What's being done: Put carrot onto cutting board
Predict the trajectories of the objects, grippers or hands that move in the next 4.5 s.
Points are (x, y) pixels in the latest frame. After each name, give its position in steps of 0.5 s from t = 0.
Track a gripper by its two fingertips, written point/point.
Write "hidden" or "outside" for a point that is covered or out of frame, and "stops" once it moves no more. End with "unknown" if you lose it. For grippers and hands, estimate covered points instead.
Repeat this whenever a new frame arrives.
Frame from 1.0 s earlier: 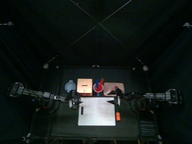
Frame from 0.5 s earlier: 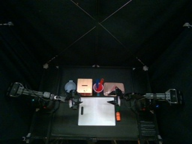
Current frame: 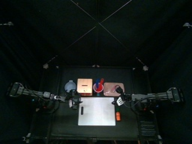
orange toy carrot: (118, 114) (118, 114) (118, 114) (116, 113) (106, 111) (98, 110) stops
robot's right gripper: (112, 104)/(116, 100) (116, 114)/(122, 112) (116, 114)/(122, 114) (115, 116)/(120, 116) (101, 109)/(106, 109) (95, 110)/(99, 110) (96, 109)/(101, 109) (95, 109)/(100, 109) (96, 108)/(102, 108) (99, 104)/(102, 100)

